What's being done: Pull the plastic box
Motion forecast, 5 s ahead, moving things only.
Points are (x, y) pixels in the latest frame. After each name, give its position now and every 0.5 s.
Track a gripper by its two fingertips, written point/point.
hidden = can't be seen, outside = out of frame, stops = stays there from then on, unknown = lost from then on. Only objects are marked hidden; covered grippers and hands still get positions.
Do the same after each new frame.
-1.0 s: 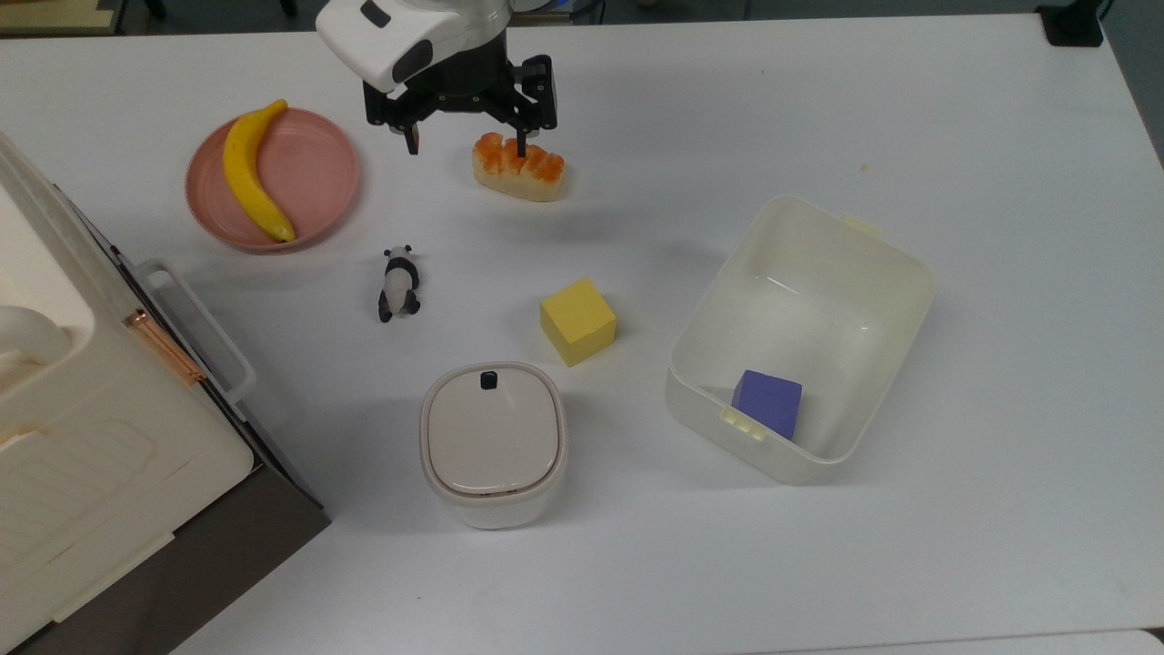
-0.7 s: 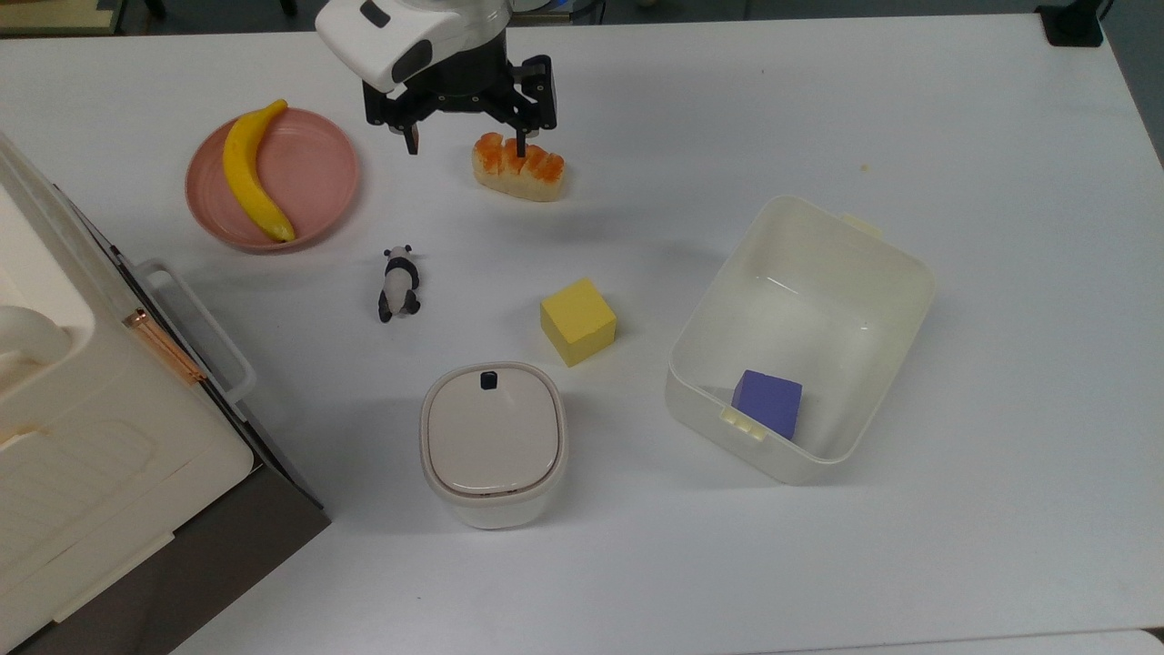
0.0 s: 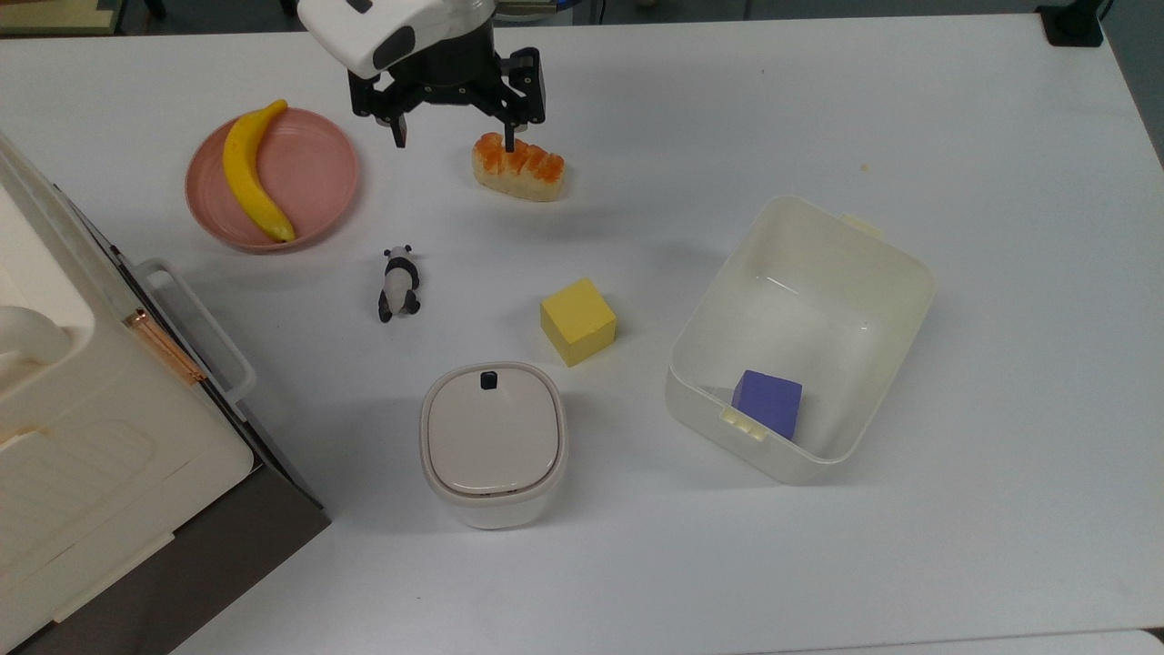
translucent white plastic box: (800, 340) (800, 340) (800, 340) (800, 340) (800, 340) (800, 340) (800, 340) (782, 332) (749, 316) stops
blue cube: (766, 406) (766, 406) (766, 406) (766, 406) (766, 406) (766, 406) (766, 406) (749, 397) (718, 382) stops
gripper: (407, 142)/(506, 146) (399, 135)/(498, 140) (406, 134)/(506, 139) (539, 174)/(637, 156) (627, 259)/(705, 215) (720, 297)/(781, 243) (735, 333)/(786, 279) (705, 321)/(747, 263) (660, 294)/(701, 234) (651, 275)/(711, 223) (525, 170)/(622, 153)

